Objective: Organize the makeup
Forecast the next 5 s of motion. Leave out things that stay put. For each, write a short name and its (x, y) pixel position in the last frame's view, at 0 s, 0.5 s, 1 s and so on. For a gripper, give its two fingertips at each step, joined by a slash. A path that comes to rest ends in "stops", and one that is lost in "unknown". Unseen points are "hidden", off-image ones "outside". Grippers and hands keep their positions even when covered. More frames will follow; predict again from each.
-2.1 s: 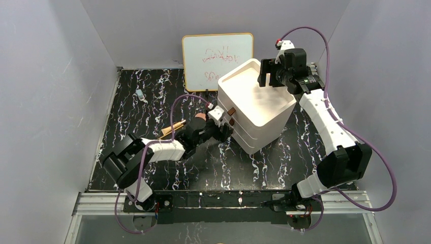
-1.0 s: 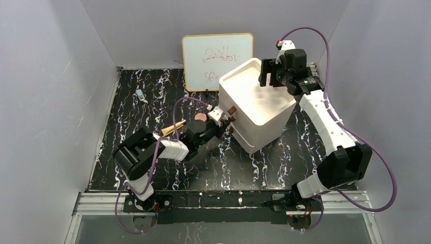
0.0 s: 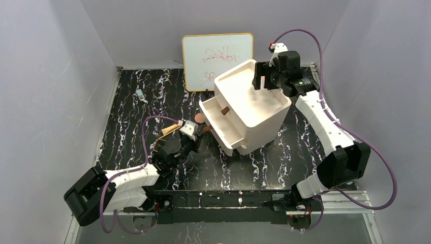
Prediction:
robot's left gripper: (203, 132)/(203, 132) (189, 131)/(202, 136) (190, 123)/(201, 127) (199, 115)/(205, 117) (199, 116)/(203, 117) (198, 116)/(201, 117) (201, 116)/(201, 116) (195, 109)/(195, 109) (186, 102)/(186, 102) (196, 91)/(196, 91) (222, 107)/(222, 107)

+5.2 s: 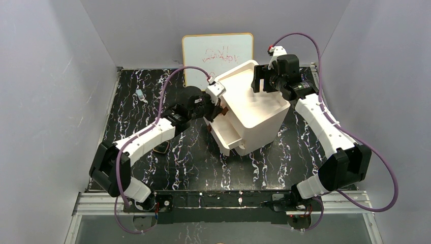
black square compact: (161, 146) (161, 146) (161, 146) (161, 146) (161, 146) (161, 146) (161, 146) (161, 146) (160, 137) (168, 117) (193, 107)
robot's left gripper: (223, 110)/(223, 110) (223, 120)/(223, 120) (213, 118)/(220, 125) (208, 119)/(218, 129) (177, 114)/(196, 124) (154, 131)/(174, 132) (155, 145)/(173, 144) (155, 145)/(171, 144) (157, 143)/(168, 143) (156, 106)/(168, 104) (197, 97)/(208, 99)

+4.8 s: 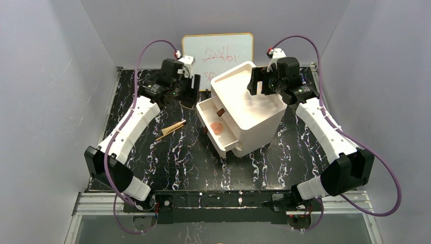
black square compact: (188, 102) (204, 117) (211, 111) (213, 117) (215, 119) (216, 118) (215, 117) (215, 116) (215, 115) (217, 115) hidden
robot's left gripper: (185, 93)/(198, 95) (204, 108)/(215, 112) (208, 99)/(218, 105) (213, 108)/(221, 116) (214, 110)/(222, 117) (215, 109)/(223, 115) (209, 108)/(222, 117) (196, 94)/(212, 107) (196, 131)/(207, 145) (208, 118)/(218, 132) (217, 112)/(226, 124)

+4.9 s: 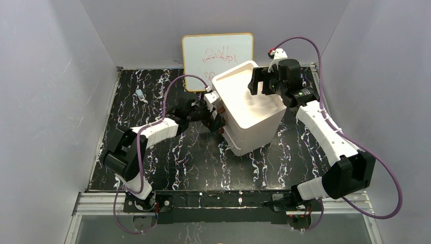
white drawer organizer: (249, 108) (249, 108) (248, 108) (248, 108) (247, 109) (241, 109) (240, 109) stops
robot's left gripper: (217, 111)/(226, 124) (216, 123)/(224, 135) (219, 127)/(226, 135) (223, 129)/(223, 129) (212, 133)/(212, 133) (195, 137)/(195, 137) (183, 140)/(197, 141) (175, 118)/(194, 121) (160, 117)/(176, 125) (167, 122)/(179, 129) (169, 123)/(177, 127)
robot's right gripper: (248, 86)/(267, 84) (248, 86)/(267, 84) (248, 86)/(267, 84) (248, 85)/(267, 83) (247, 85)/(266, 83) (243, 85)/(261, 82) (242, 85)/(260, 82) (242, 85)/(260, 82) (240, 84)/(258, 81) stops

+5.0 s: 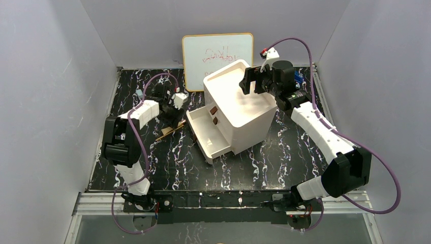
beige makeup tube: (173, 127) (172, 125) (168, 113) (179, 99) (178, 116) hidden hidden (218, 136) stops
robot's left gripper: (169, 123)/(176, 127) (171, 123)/(175, 125) (170, 121)/(170, 121) (178, 94)/(178, 94) (179, 117)/(179, 117) (197, 126)/(197, 126) (210, 121)/(205, 136) (193, 100)/(197, 120) (165, 111)/(179, 121) (170, 130)/(173, 131) (164, 119)/(164, 119)

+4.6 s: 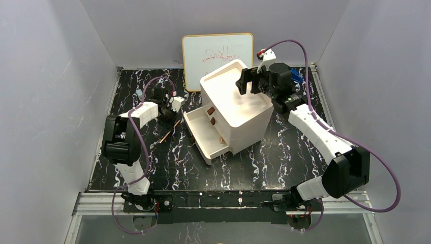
white drawer organizer: (234, 109) (234, 109) (233, 109) (233, 109) (233, 109) (232, 109) (232, 109) (233, 109) (235, 108) (240, 104) (241, 102)
thin gold makeup pencil: (170, 132) hidden hidden hidden hidden (205, 142) (205, 142) (205, 141) (206, 141) hidden hidden
robot's left gripper: (173, 130)/(173, 130) (160, 108)/(160, 108) (181, 112)/(181, 112) (212, 135)/(212, 135) (209, 137)/(206, 142) (195, 99)/(205, 117) (173, 118)/(188, 127) (179, 134)/(191, 143) (191, 133)/(201, 144) (206, 118)/(216, 130) (211, 119)/(222, 130)

